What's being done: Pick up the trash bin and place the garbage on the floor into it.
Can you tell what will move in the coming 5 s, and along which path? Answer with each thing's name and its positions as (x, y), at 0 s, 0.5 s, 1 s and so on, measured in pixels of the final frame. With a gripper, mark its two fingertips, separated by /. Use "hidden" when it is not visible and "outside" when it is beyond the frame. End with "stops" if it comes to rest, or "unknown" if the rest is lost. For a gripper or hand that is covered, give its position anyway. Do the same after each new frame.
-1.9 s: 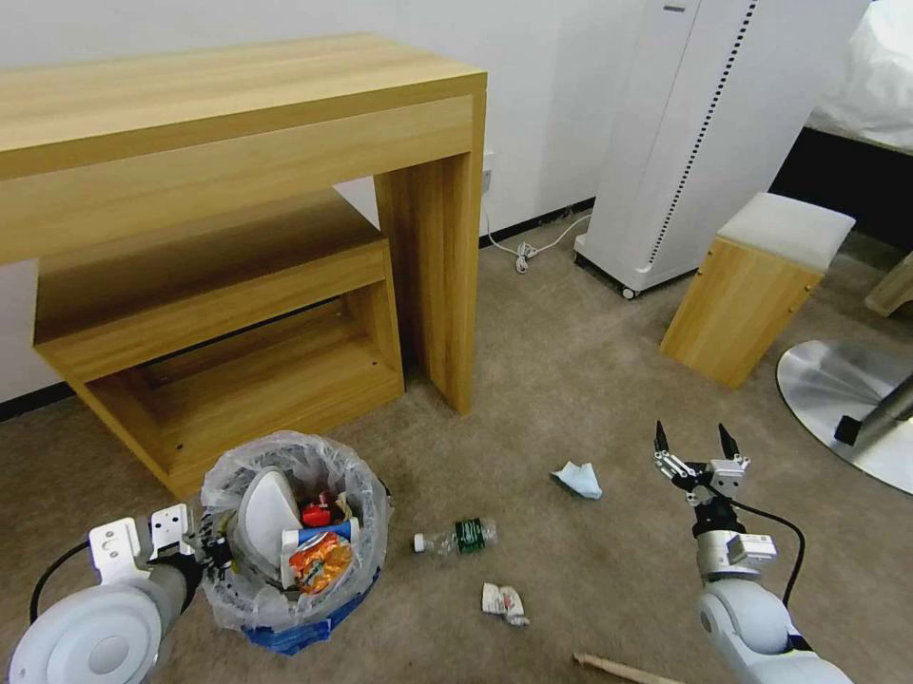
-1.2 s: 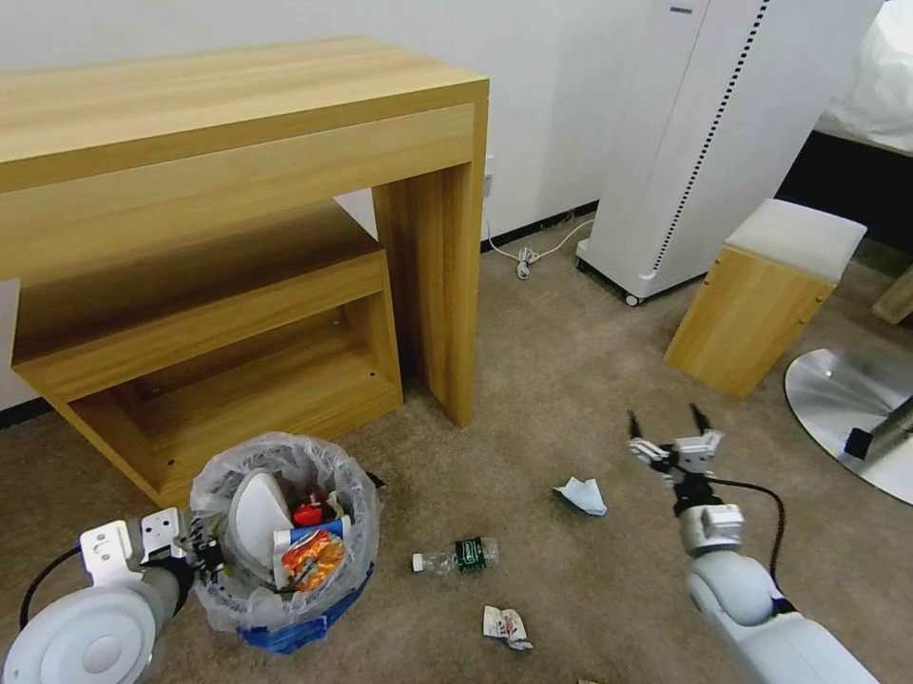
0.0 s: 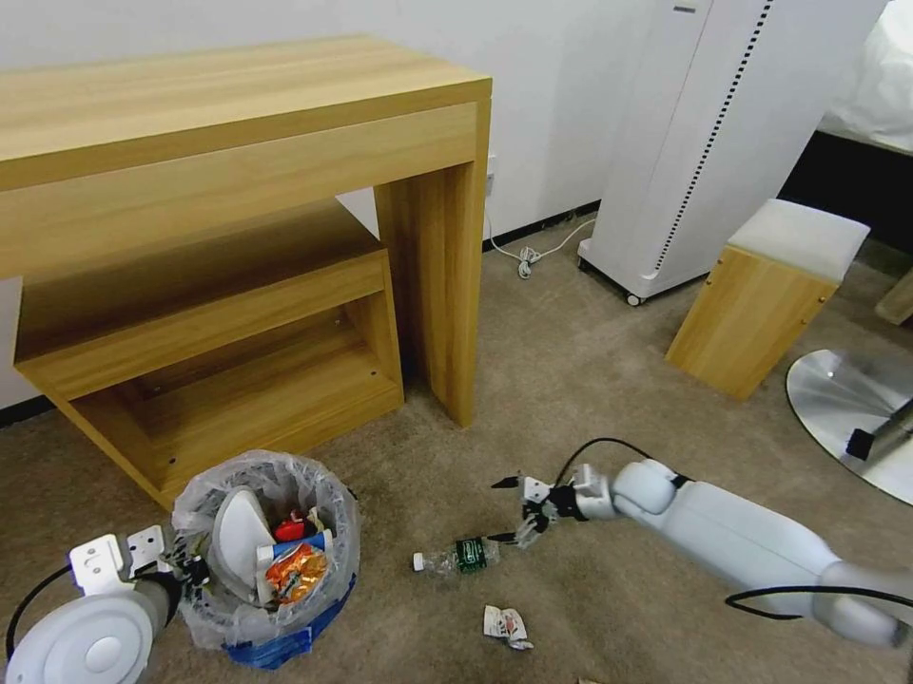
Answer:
clear plastic bottle with green label: (456, 556) (456, 556) (456, 556) (460, 552) (467, 544) (475, 537) (484, 493) (429, 342) (310, 445) (255, 496) (281, 523)
robot's right gripper: (493, 487)/(489, 539) (469, 506)/(461, 556) (459, 517)/(448, 566) (463, 517)/(450, 565) (470, 519)/(461, 547) (471, 530)/(470, 535) (476, 486)/(475, 487) (423, 334)/(423, 335) (287, 441)/(287, 442) (264, 483)/(260, 495) (297, 460)/(279, 505)

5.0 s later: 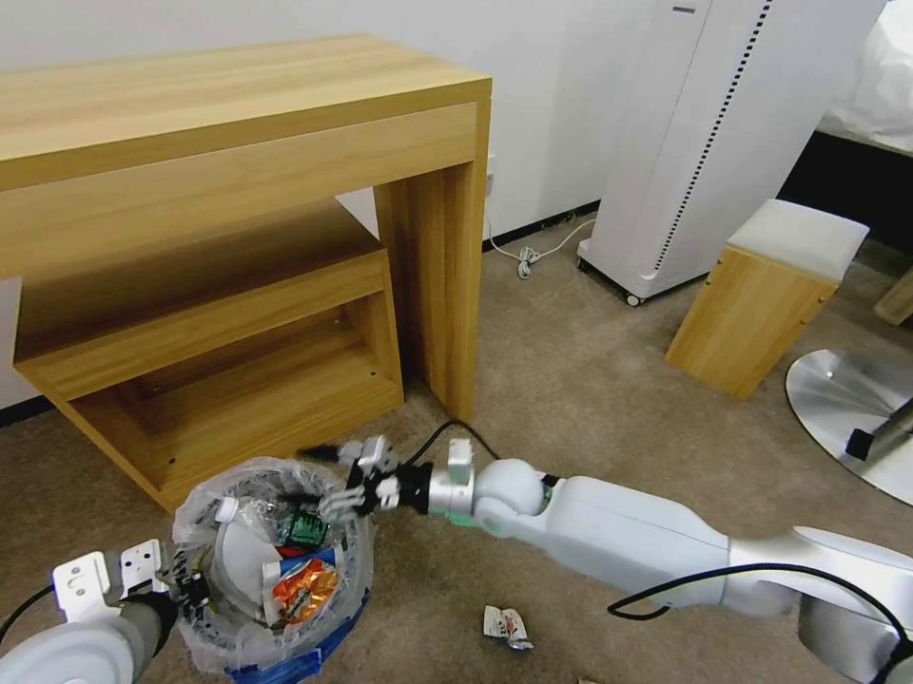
blue trash bin with plastic liner: (274, 570) (284, 573) (291, 577) (292, 579) (288, 586) (290, 586) stops
clear plastic bottle with green label: (281, 523) (290, 526) (298, 530) (300, 532) (295, 539) (297, 540) stops
robot's left gripper: (202, 579)/(202, 579) (214, 580)/(214, 579) (222, 585)/(222, 585) (223, 586)/(224, 585) (219, 594)/(220, 594) (222, 596)/(222, 596) (225, 596)/(225, 596) stops
robot's right gripper: (297, 460)/(279, 505) (516, 372)/(483, 416) (583, 450)/(557, 495) (556, 505)/(542, 561) (537, 544)/(529, 605) (519, 567)/(513, 629) (514, 583)/(510, 646) (512, 585)/(507, 646) (506, 597)/(502, 660) (502, 611)/(498, 658) (491, 616)/(490, 628)

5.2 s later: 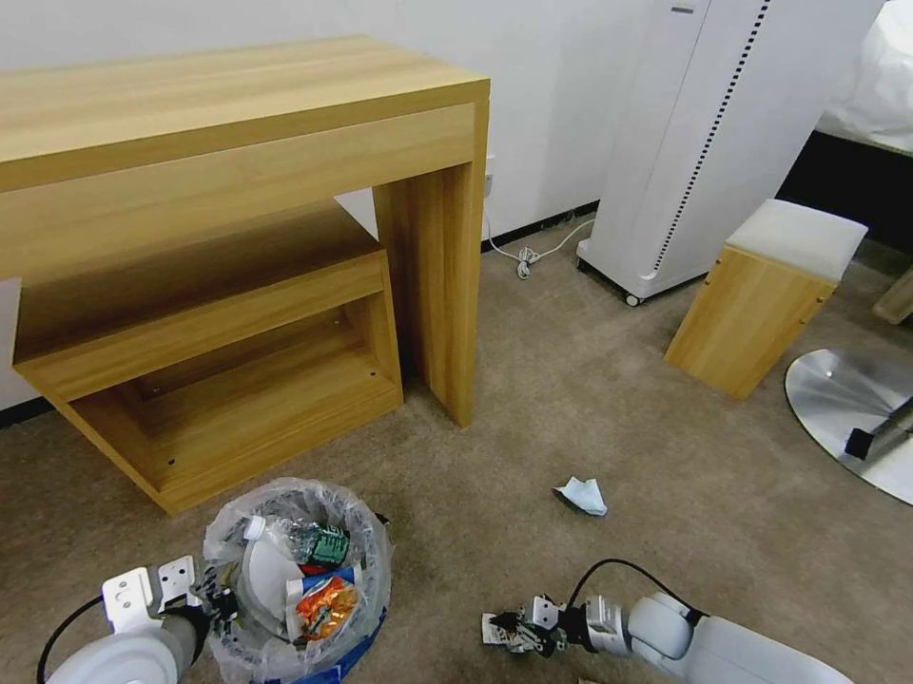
robot's left gripper: (230, 595)/(230, 595) (230, 596)/(231, 596) (229, 602)/(229, 602) (225, 605)/(225, 605) (231, 612)/(232, 612) (237, 614)/(238, 614) (238, 618)/(239, 618) (239, 620)/(239, 620) (241, 621)/(241, 621) (245, 624)/(246, 623) (249, 623)/(250, 623)
robot's right gripper: (491, 622)/(491, 623) (490, 612)/(490, 612) (464, 502)/(464, 502) (481, 492)/(478, 500) (510, 533)/(498, 573) (530, 557)/(514, 614) (532, 586)/(513, 640) (526, 602)/(506, 658) (526, 613)/(506, 669) (522, 611)/(502, 667) (515, 611)/(496, 666)

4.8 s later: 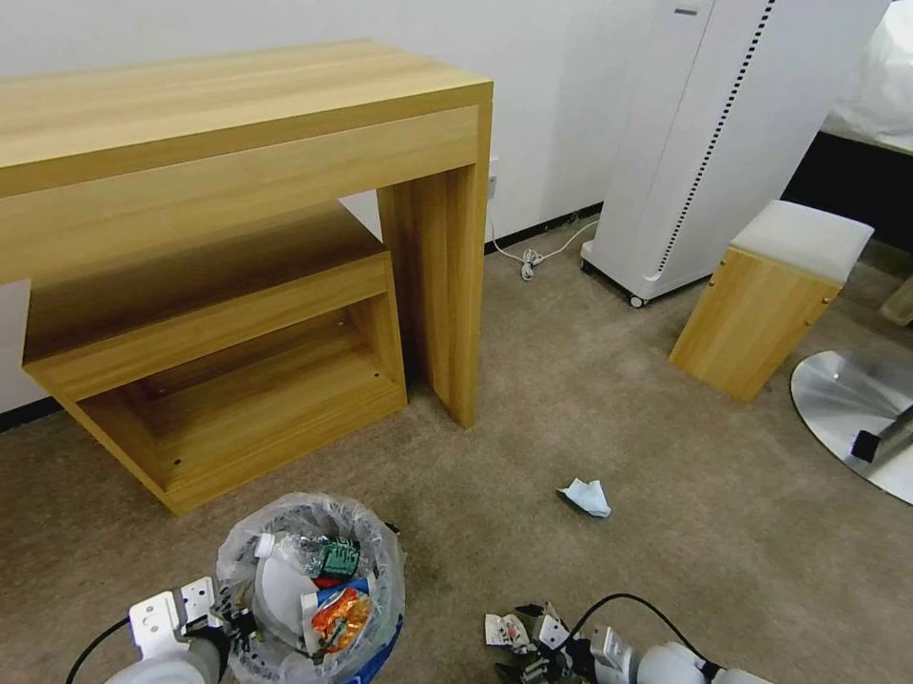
robot's left gripper: (249, 624)/(249, 624) (250, 624)/(250, 623) (254, 625)/(254, 625) (256, 628)/(256, 628) (255, 628)/(255, 628) (254, 630)/(254, 630) (254, 633)/(255, 633) stops
robot's right gripper: (517, 610)/(497, 666) (507, 616)/(493, 654) (498, 614)/(496, 619) (492, 605)/(492, 605) (505, 605)/(494, 628) (517, 605)/(493, 655) (517, 609)/(492, 659) (516, 611)/(489, 661) (516, 616)/(489, 665) (512, 620)/(487, 664) (500, 621)/(490, 640)

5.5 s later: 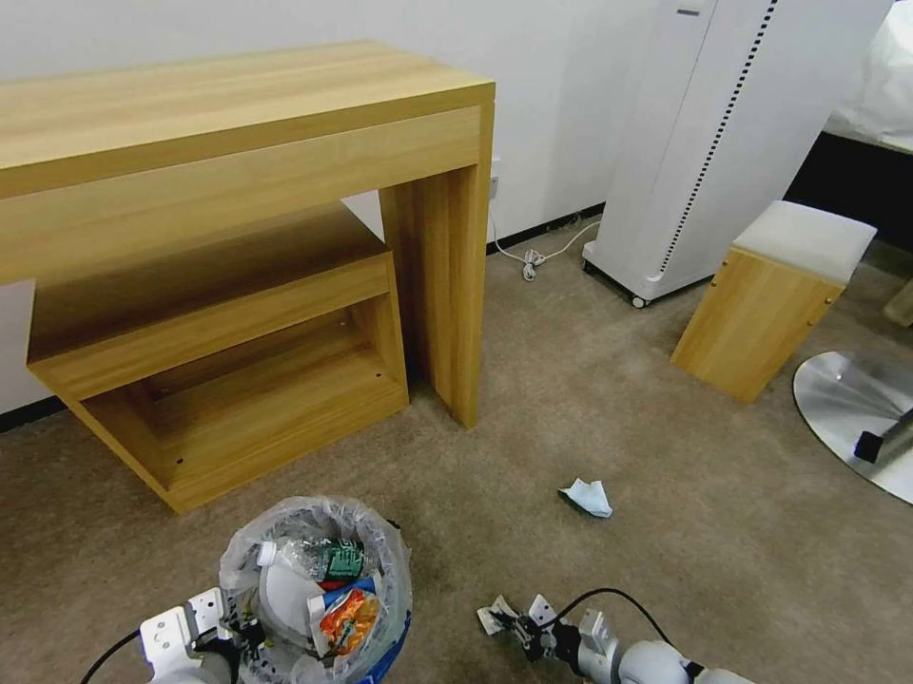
crumpled printed paper: (499, 617) (464, 525) (398, 493) (358, 556) (349, 556) (356, 549) (362, 543) hidden hidden hidden hidden
robot's left gripper: (258, 639)/(258, 639) (250, 644)/(250, 644) (247, 640)/(248, 640) (243, 625)/(243, 625) (245, 618)/(245, 618) (244, 617)/(245, 617) (248, 619)/(248, 619) (252, 619)/(253, 619) (255, 614)/(255, 614) (254, 612)/(254, 612) (252, 607)/(252, 607)
robot's right gripper: (491, 612)/(491, 612) (458, 516)/(458, 516) (388, 489)/(388, 489) (346, 555)/(346, 556) (340, 547)/(335, 562) (355, 529)/(340, 584) (352, 520)/(335, 589) (315, 512)/(304, 589) (277, 541)/(278, 627) (256, 529)/(253, 616) (322, 400)/(304, 466)

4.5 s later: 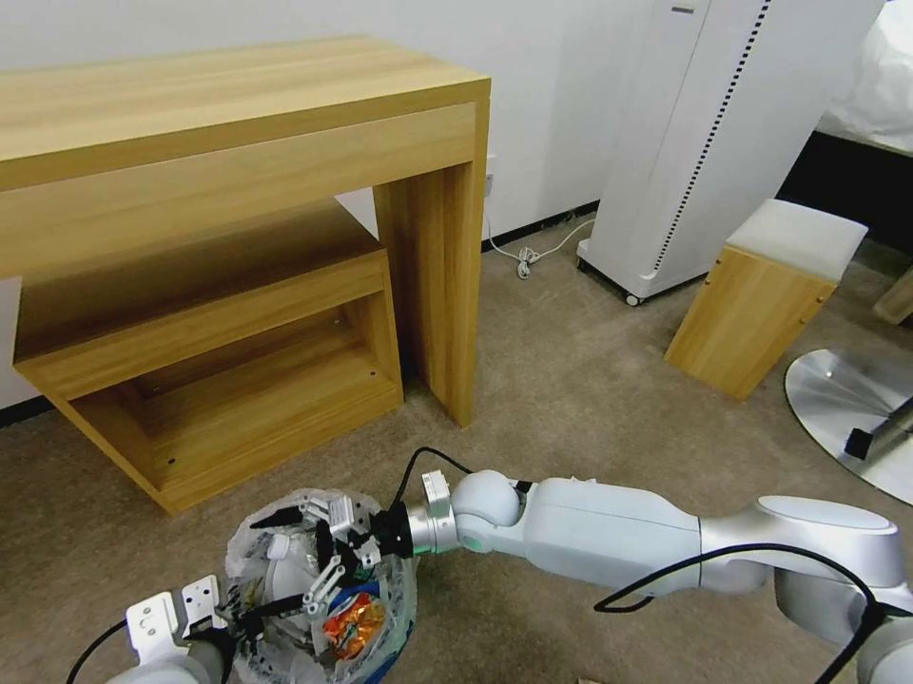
blue trash bin with plastic liner: (322, 591) (320, 589) (324, 589) (326, 584) (322, 582) (328, 578) stops
clear plastic bottle with green label: (325, 556) (322, 552) (328, 552) (330, 544) (327, 544) (334, 540) (342, 536) stops
robot's left gripper: (254, 612)/(254, 612) (252, 607)/(252, 607) (255, 605)/(255, 605) (258, 592)/(258, 592) (245, 585)/(246, 585) (250, 574)/(250, 574) (263, 559)/(263, 559) (269, 561)/(269, 561) (270, 568)/(271, 568) stops
robot's right gripper: (256, 529)/(253, 616) (322, 400)/(304, 466) (386, 423)/(366, 484) (504, 360)/(468, 402) (585, 367)/(544, 406) (666, 382)/(613, 408) (729, 414)/(667, 433) (739, 431)/(675, 447) (732, 429)/(669, 446) (728, 430)/(665, 445) (721, 428)/(659, 444)

